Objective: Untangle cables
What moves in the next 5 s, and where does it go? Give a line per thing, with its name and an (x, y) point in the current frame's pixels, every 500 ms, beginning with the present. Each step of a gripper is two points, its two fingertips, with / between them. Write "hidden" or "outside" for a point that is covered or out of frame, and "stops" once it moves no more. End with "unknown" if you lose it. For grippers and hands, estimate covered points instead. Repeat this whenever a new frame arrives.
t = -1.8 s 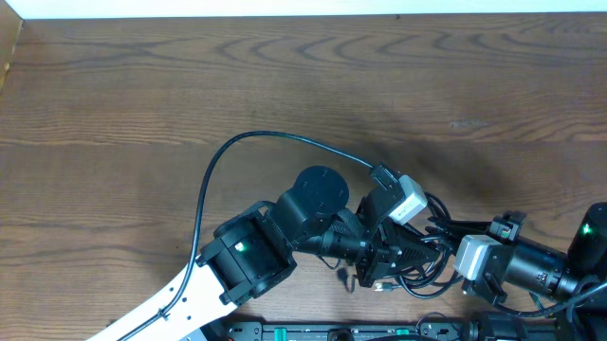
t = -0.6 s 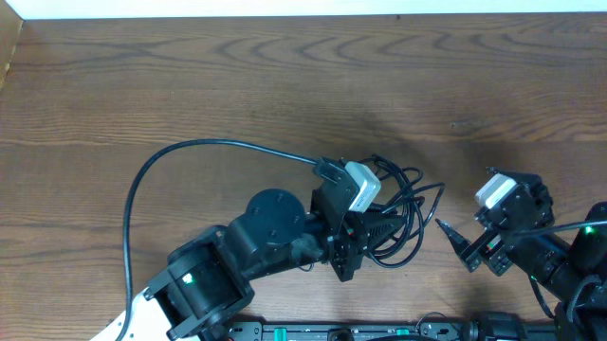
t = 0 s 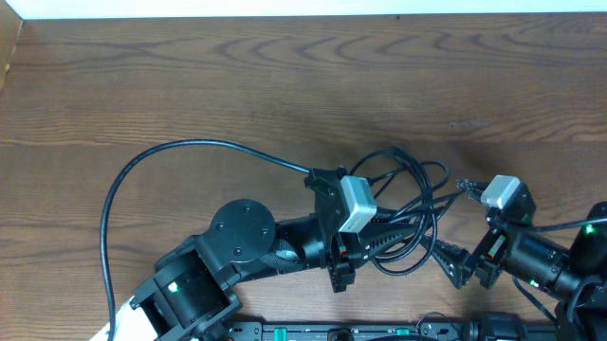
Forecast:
thick black cable: (410, 213) (420, 224) (426, 230) (430, 233) (429, 236) (423, 239) (411, 227) (401, 217) (392, 221) (383, 224) (376, 227)
black cable with white tag: (403, 210) (406, 224) (410, 230) (415, 232) (418, 233) (415, 233) (399, 231) (369, 230) (367, 221) (365, 213) (363, 206)
thin black USB cable: (381, 207) (385, 216) (389, 221) (391, 227) (392, 229) (391, 228) (374, 222) (340, 223) (325, 208) (309, 193) (297, 182)
robot's left gripper: (412, 224)/(414, 227) (414, 230)/(415, 233) (422, 245)/(423, 249) (440, 244)/(440, 248) (444, 239)/(444, 242) (441, 231)/(441, 235) (411, 210)/(412, 213) (367, 192)/(368, 196) (353, 165)/(354, 168) (321, 107)/(349, 124) (284, 139)/(333, 149)
robot's right gripper: (420, 236)/(457, 187) (416, 239)/(446, 182) (419, 231)/(449, 176) (418, 231)/(449, 182) (425, 228)/(466, 196) (437, 229)/(485, 206) (463, 220)/(521, 209) (496, 218)/(560, 221) (463, 223)/(520, 208) (444, 233)/(494, 205) (443, 233)/(493, 206)

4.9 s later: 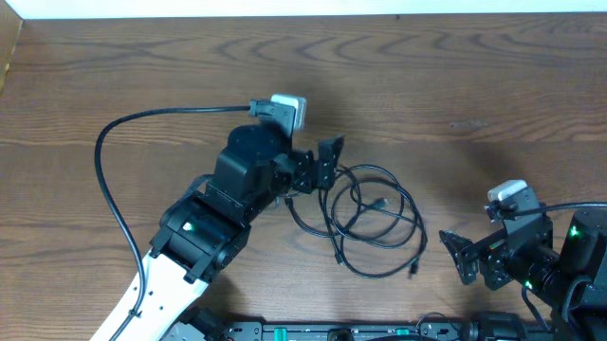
thick black cable: (376, 227) (376, 227) (376, 227) (376, 228) (376, 229) (379, 220) (397, 161) (417, 108) (472, 89) (513, 94) (551, 110)
black cable with white tag: (363, 206) (363, 206) (363, 206) (363, 206) (363, 206) (364, 203) (367, 189) (370, 178) (376, 174) stops
thin black USB cable: (297, 182) (297, 182) (297, 182) (297, 182) (297, 182) (297, 181) (296, 176) (296, 171) (303, 165) (300, 172) (299, 174)
robot's left gripper: (291, 128)/(341, 141) (238, 203)/(289, 204) (199, 216)/(253, 206) stops
robot's right gripper: (443, 233)/(494, 206) (431, 240)/(476, 209) (405, 234)/(440, 212) (382, 222)/(417, 203) (377, 224)/(389, 216) (384, 196)/(384, 196) (419, 105)/(419, 105) (474, 49)/(474, 49) outside outside outside

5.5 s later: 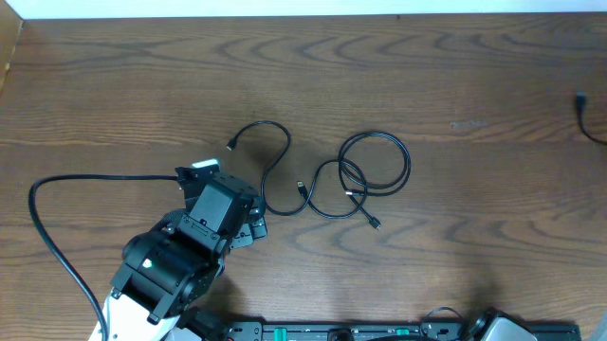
thick black cable: (590, 126) (598, 165) (595, 184) (594, 183) (595, 181) (596, 180) (596, 180) (596, 180) (595, 185) (594, 189) (592, 189)
black cable with white tag: (374, 171) (374, 171) (374, 171) (374, 171) (374, 171) (374, 171) (374, 171) (374, 171) (368, 170) (363, 169) (353, 153)
robot's right gripper: outside outside outside outside outside outside (457, 90)/(488, 99) (365, 122)/(395, 121) (327, 143)/(359, 145) (315, 146)/(319, 146) (314, 118)/(314, 118)

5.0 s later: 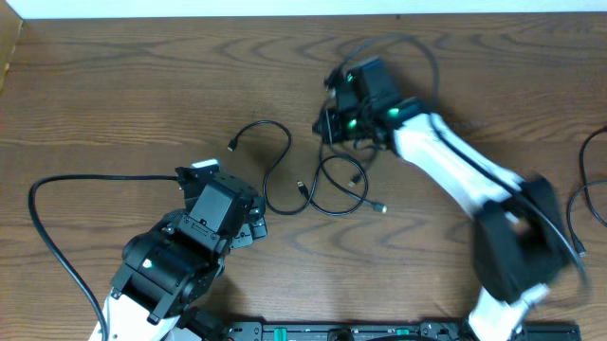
black cable with white tag: (353, 153) (365, 33) (440, 55) (514, 78) (531, 112) (518, 122) stops
robot's right gripper: (314, 118)/(314, 118) outside outside (571, 5)/(571, 5) (573, 62)/(573, 62) (520, 78)/(567, 87) (475, 80)/(520, 83) (417, 107)/(453, 105) (352, 140)/(387, 133) (309, 171)/(349, 168) (304, 183)/(341, 190)

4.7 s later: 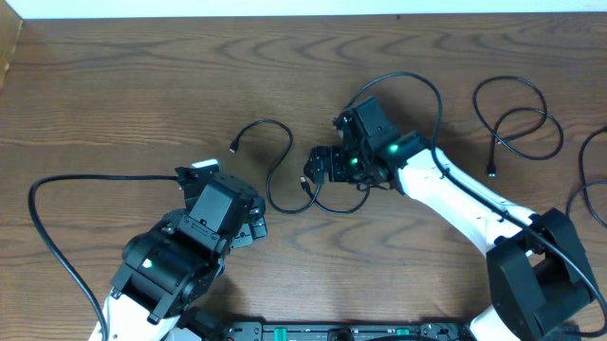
thin black USB cable: (302, 171) (302, 171) (301, 172) (300, 166) (300, 150) (374, 92) (487, 76) (585, 66) (587, 96) (569, 98) (569, 98)
robot's right gripper: (305, 171)/(344, 173) (299, 186)/(332, 192) (294, 181)/(322, 186) (300, 182)/(304, 183) (314, 138)/(314, 138) (406, 42)/(406, 42) (536, 11)/(536, 11) outside outside (574, 90)/(605, 119) (578, 73)/outside

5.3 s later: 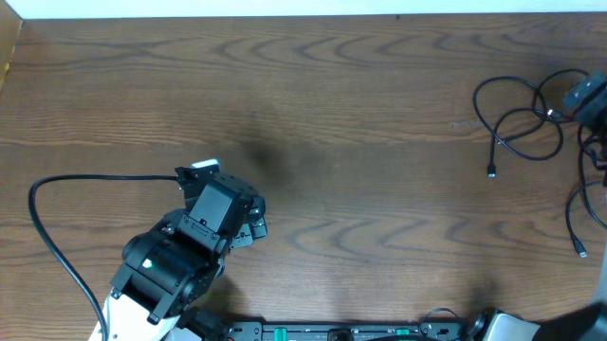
robot's left gripper: (198, 216)/(251, 205) (198, 216)/(251, 205) (198, 216)/(251, 205) (198, 216)/(251, 205) (186, 216)/(239, 200) (177, 198)/(221, 175) (170, 187)/(210, 171) (173, 181)/(220, 179) (180, 192)/(228, 192) stops
robot's right gripper: (577, 84)/outside (530, 143)/(569, 178) (526, 144)/(564, 179) stops

